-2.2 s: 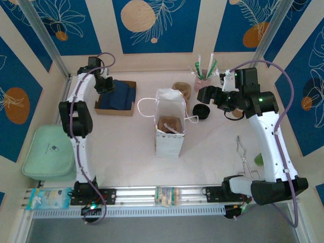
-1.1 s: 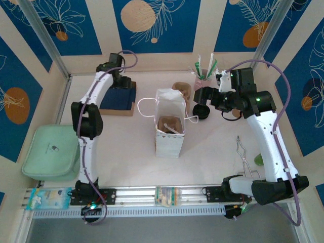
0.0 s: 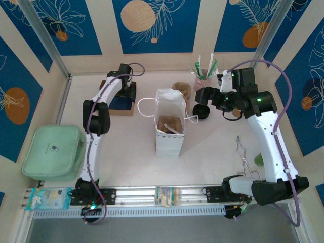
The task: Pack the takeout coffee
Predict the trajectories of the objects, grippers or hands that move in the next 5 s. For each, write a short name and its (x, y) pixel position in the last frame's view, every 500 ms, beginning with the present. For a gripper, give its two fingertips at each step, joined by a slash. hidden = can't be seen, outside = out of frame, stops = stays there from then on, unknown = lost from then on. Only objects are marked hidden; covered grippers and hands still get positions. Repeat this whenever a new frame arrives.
dark blue napkin: (118, 97) (118, 97) (118, 97) (119, 93) (120, 85) (125, 73) (141, 60) (158, 47) (169, 65) (170, 80) (172, 87)
robot's left gripper: (121, 96)/(131, 98) (124, 96)/(128, 97) (125, 96)/(127, 97) (120, 85)/(122, 85) (117, 76)/(119, 76) (118, 66)/(119, 66) (125, 51)/(126, 51) (145, 45)/(145, 45) (155, 61)/(156, 61) (159, 79)/(160, 79) (159, 85)/(159, 85)

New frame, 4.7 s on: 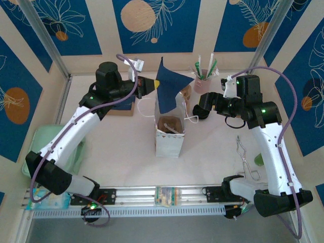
dark blue napkin: (171, 85) (172, 88) (173, 91) (173, 95) (172, 98) (171, 98) (169, 98) (169, 101) (169, 110) (168, 118) (168, 118)
robot's left gripper: (159, 83)/(159, 83) (161, 87)/(162, 87) (162, 89)/(162, 89) (162, 91)/(162, 92) (161, 93)/(161, 93) (159, 94)/(161, 95) (157, 93)/(162, 96) (155, 93)/(162, 96) (154, 86)/(162, 90) (154, 87)/(162, 90) (148, 89)/(159, 92)
robot's right gripper: (201, 101)/(213, 105) (200, 101)/(212, 105) (200, 101)/(212, 105) (200, 101)/(212, 105) (200, 101)/(212, 105) (200, 101)/(211, 104) (199, 101)/(211, 104) (197, 101)/(209, 105) (196, 101)/(208, 105) (196, 101)/(208, 104) (191, 105)/(205, 108)

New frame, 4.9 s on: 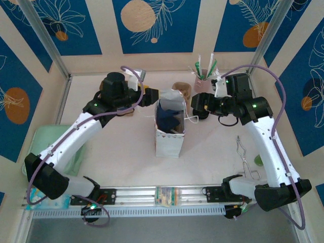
dark blue napkin: (168, 118) (168, 118) (168, 118) (167, 118) (167, 118) (167, 117) (168, 116) (164, 119) (160, 120) (160, 120) (161, 123)
white paper bag: (170, 123) (170, 123) (169, 123) (169, 123) (169, 123) (169, 122) (168, 121) (163, 117) (160, 113) (161, 114) (161, 116)
robot's left gripper: (149, 88)/(159, 92) (145, 93)/(156, 96) (145, 96)/(156, 99) (146, 99)/(157, 101) (148, 101)/(157, 103) (151, 102)/(156, 103) (152, 102)/(154, 102) (147, 109)/(148, 109) (140, 112)/(140, 112) (140, 109)/(140, 109) (141, 109)/(142, 109)
robot's right gripper: (192, 103)/(206, 107) (187, 109)/(200, 111) (183, 112)/(195, 113) (182, 113)/(193, 113) (184, 112)/(190, 111) (186, 111)/(188, 111) (187, 111)/(187, 111) (183, 110)/(183, 110) (175, 112)/(175, 112) (178, 107)/(178, 107) (179, 108)/(179, 108)

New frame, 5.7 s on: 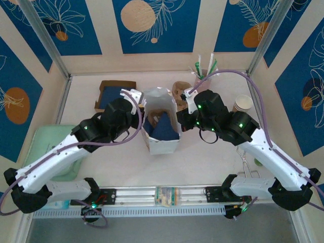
dark blue napkin: (163, 128) (165, 130) (167, 132) stops
white paper bag: (161, 120) (164, 124) (166, 128) (168, 129) stops
robot's left gripper: (140, 106)/(141, 107) (144, 111)/(144, 111) (148, 112)/(148, 112) (149, 112)/(150, 112) (151, 111)/(152, 111) (146, 109)/(156, 112) (136, 103)/(155, 109) (125, 98)/(146, 104) (113, 98)/(135, 104) (103, 99)/(126, 103) (94, 106)/(118, 109)
robot's right gripper: (178, 113)/(179, 113) (180, 117)/(180, 117) (183, 117)/(183, 117) (185, 117)/(185, 117) (186, 116)/(186, 116) (184, 116)/(188, 115) (179, 111)/(195, 108) (186, 106)/(204, 102) (197, 101)/(215, 97) (207, 102)/(228, 99) (213, 108)/(236, 107)

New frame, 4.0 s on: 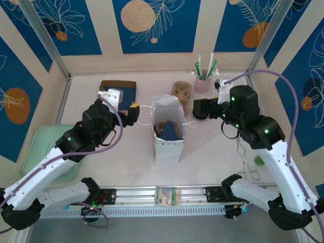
robot's left gripper: (112, 98)/(135, 104) (103, 99)/(126, 103) (94, 106)/(118, 109) (94, 113)/(116, 116) (97, 121)/(117, 124) (95, 126)/(115, 129) (93, 128)/(113, 130) (90, 132)/(109, 133) (87, 135)/(107, 135) stops
robot's right gripper: (197, 100)/(215, 97) (207, 102)/(228, 99) (213, 108)/(236, 108) (213, 119)/(235, 119) (211, 125)/(232, 124) (212, 130)/(233, 130) (212, 133)/(232, 133) (210, 135)/(230, 135) (210, 137)/(229, 138) (212, 137)/(231, 137) (211, 133)/(231, 134)

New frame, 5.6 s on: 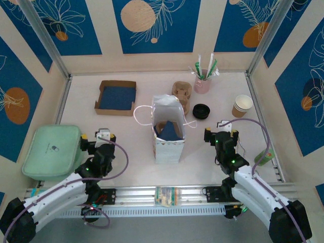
robot's left gripper: (85, 135)/(106, 134) (85, 134)/(105, 132) (86, 132)/(106, 130) (85, 130)/(105, 128) (85, 129)/(105, 127) (85, 128)/(105, 125) (85, 127)/(104, 124) (86, 125)/(106, 122) (86, 122)/(105, 119) stops
robot's right gripper: (212, 129)/(231, 130) (212, 127)/(231, 128) (212, 125)/(231, 127) (212, 123)/(230, 125) (211, 122)/(229, 123) (210, 120)/(229, 121) (210, 118)/(229, 119) (209, 117)/(228, 117) (210, 114)/(228, 115) (205, 117)/(222, 116) (204, 116)/(222, 115)

